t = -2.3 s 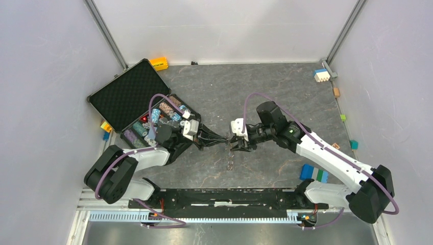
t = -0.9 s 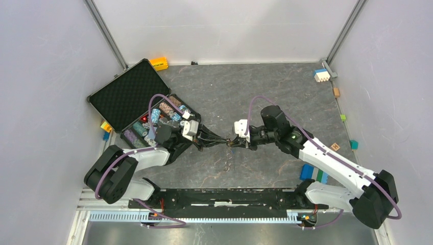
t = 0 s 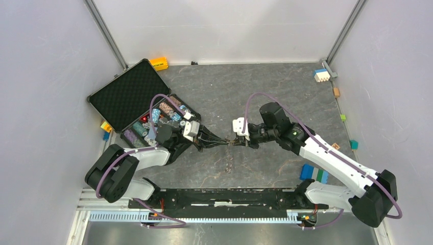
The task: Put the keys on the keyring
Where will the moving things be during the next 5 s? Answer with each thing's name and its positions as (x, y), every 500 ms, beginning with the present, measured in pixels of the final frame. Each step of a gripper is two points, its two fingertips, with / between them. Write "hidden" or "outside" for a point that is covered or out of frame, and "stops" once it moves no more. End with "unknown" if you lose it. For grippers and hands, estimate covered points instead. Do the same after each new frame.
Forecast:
large metal keyring: (229, 157) (231, 157) (230, 157) (229, 157) (229, 157) (229, 157) (229, 156) (236, 148) (242, 141) hidden (232, 139)
key with blue tag: (228, 152) (228, 153) (227, 153) (226, 152) (225, 153) (226, 153) (225, 153) hidden hidden hidden (211, 153)
robot's left gripper: (228, 142)/(228, 142) (228, 143)/(228, 143) (228, 143)/(228, 143) (228, 143)/(228, 143) (228, 143)/(228, 143) (228, 143)/(228, 143) (228, 142)/(228, 142) (227, 131)/(226, 146) (213, 112)/(218, 127) (192, 93)/(205, 104) (183, 90)/(199, 98)
robot's right gripper: (233, 143)/(233, 143) (233, 142)/(233, 142) (234, 142)/(234, 142) (233, 143)/(233, 143) (233, 141)/(233, 141) (231, 140)/(231, 140) (231, 137)/(231, 137) (237, 128)/(237, 128) (242, 118)/(242, 118) (227, 115)/(227, 115) (242, 127)/(242, 127)

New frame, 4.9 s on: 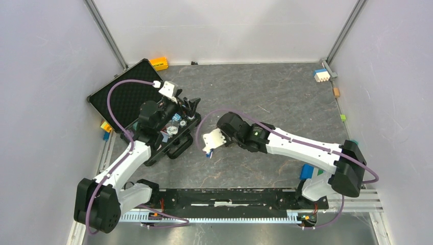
large metal keyring: (229, 138) (240, 142) (244, 144) (249, 143) stops
key with blue tag: (209, 155) (215, 147) (219, 145) (223, 143) (226, 141) stops
robot's left gripper: (183, 90)/(199, 97) (184, 90)/(200, 99) (186, 91)/(201, 100) (187, 91)/(202, 101) (187, 92)/(202, 101) (187, 93)/(202, 102) (186, 92)/(202, 101) (181, 91)/(198, 98) (170, 91)/(189, 95) (159, 91)/(178, 92) (161, 103)/(179, 103)
robot's right gripper: (234, 122)/(234, 122) (253, 124)/(253, 124) (261, 128)/(261, 128) (271, 129)/(271, 129) (275, 130)/(275, 129) (278, 130)/(278, 127) (287, 130)/(286, 120) (296, 127)/(298, 109) (294, 102)/(305, 86) (294, 98)/(313, 90) (286, 109)/(305, 104)

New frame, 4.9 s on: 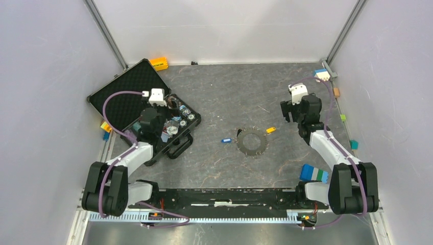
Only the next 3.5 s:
robot's right gripper: (288, 111)/(307, 106) (282, 102)/(302, 96) (287, 99)/(308, 93) (288, 100)/(309, 94) (285, 102)/(306, 95) stops

